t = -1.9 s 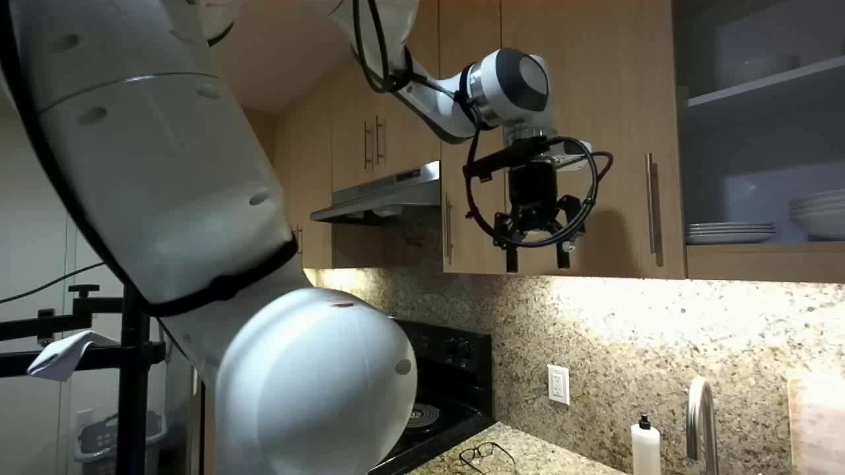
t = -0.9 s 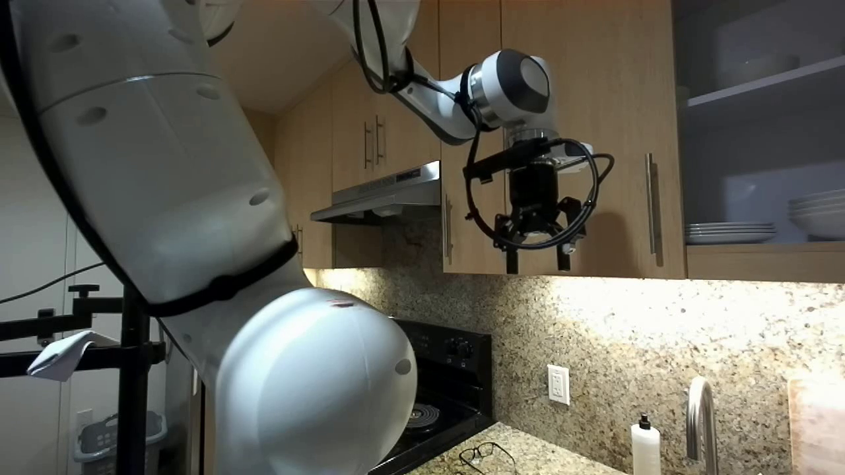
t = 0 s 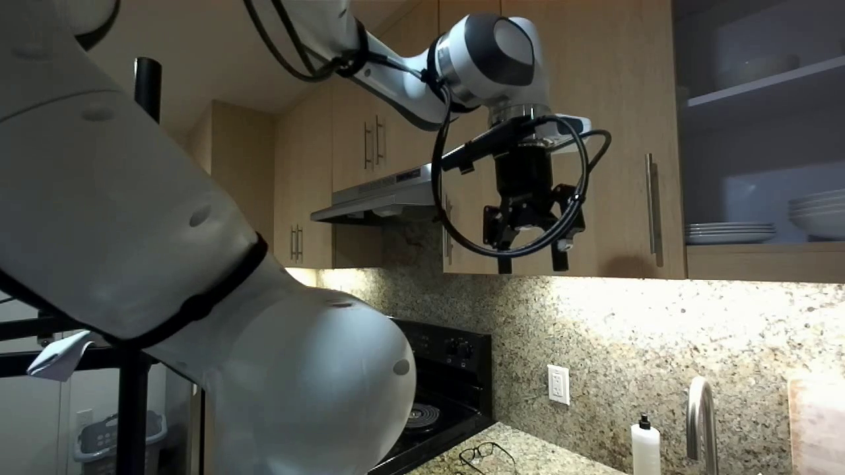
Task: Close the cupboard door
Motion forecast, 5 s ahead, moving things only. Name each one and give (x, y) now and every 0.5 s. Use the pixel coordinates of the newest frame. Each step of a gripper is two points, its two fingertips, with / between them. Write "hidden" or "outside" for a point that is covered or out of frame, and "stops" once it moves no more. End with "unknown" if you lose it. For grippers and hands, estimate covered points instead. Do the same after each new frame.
gripper: (560, 272)/(509, 275) (600, 230)/(542, 242) (655, 191)/(593, 204) (661, 188)/(608, 198) (664, 186)/(634, 191) (770, 73)/(768, 74) outside outside outside outside outside

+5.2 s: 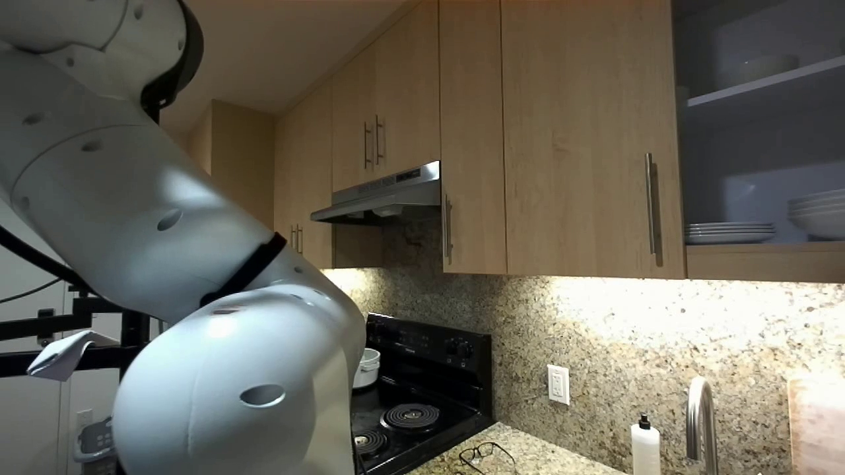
wooden cupboard door with metal handle: hidden hidden hidden hidden hidden hidden (816, 150) (796, 149) (768, 144) (762, 143) (760, 142)
gripper: outside outside outside outside outside outside outside (781, 12)/(780, 12) (814, 53)/(813, 53) (793, 62)/(793, 62) (753, 66)/(752, 66)

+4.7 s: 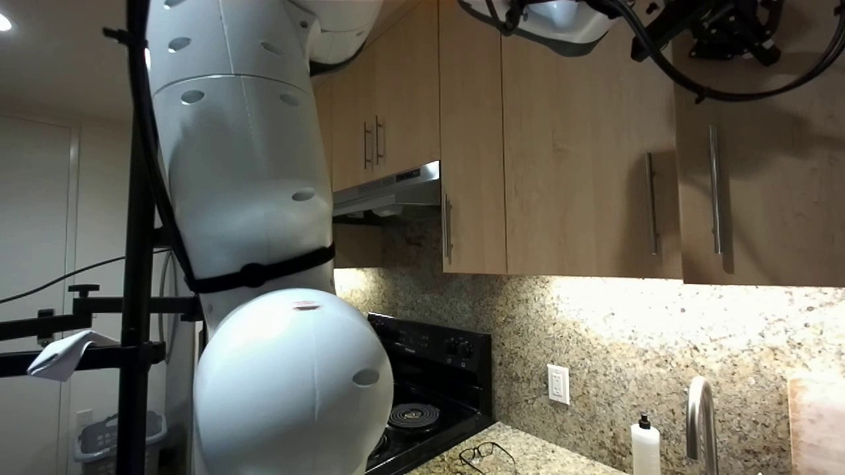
gripper: (775, 59)/(775, 59) (743, 75)/(742, 76) (726, 92)/(725, 92) (705, 112)/(704, 112) (688, 143)/(688, 143) (661, 173)/(661, 174) (629, 206)/(629, 206) (617, 217)/(614, 218) (628, 212)/(585, 218) (639, 193)/(558, 208) (640, 193)/(558, 208)

